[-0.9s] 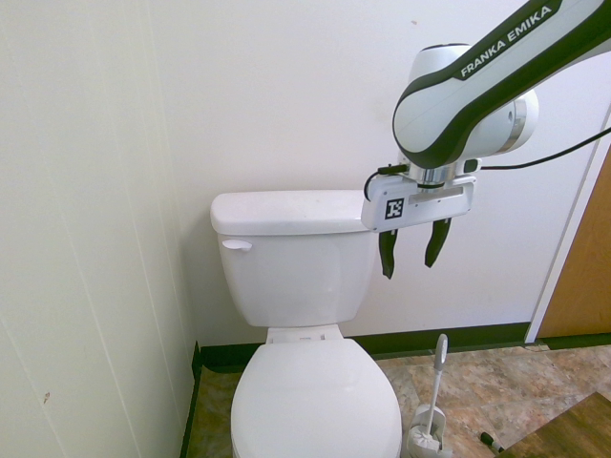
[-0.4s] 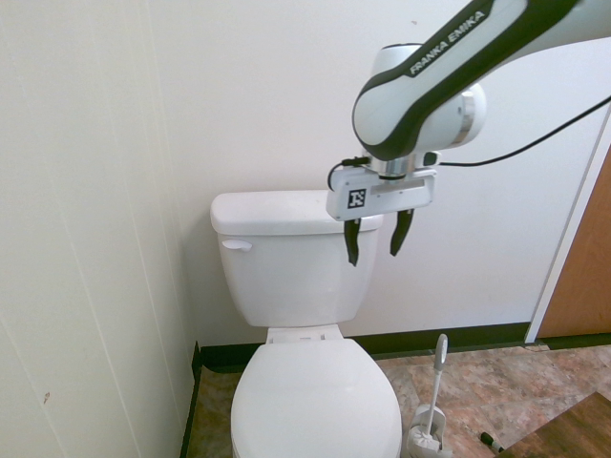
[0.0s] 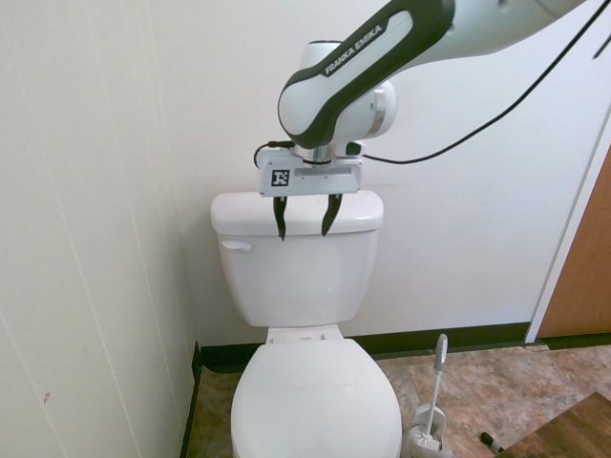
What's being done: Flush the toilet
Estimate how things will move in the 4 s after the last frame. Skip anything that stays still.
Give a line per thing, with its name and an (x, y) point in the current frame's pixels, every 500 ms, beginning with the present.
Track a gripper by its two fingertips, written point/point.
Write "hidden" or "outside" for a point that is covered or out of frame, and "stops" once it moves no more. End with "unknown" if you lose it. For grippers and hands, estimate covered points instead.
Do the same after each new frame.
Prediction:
robot gripper: (283, 240)/(324, 236) (235, 233)/(275, 233) (216, 235)/(254, 237) (216, 232)/(243, 234) (224, 236)/(238, 236) (230, 242)/(236, 242) (233, 246)/(235, 246) stops

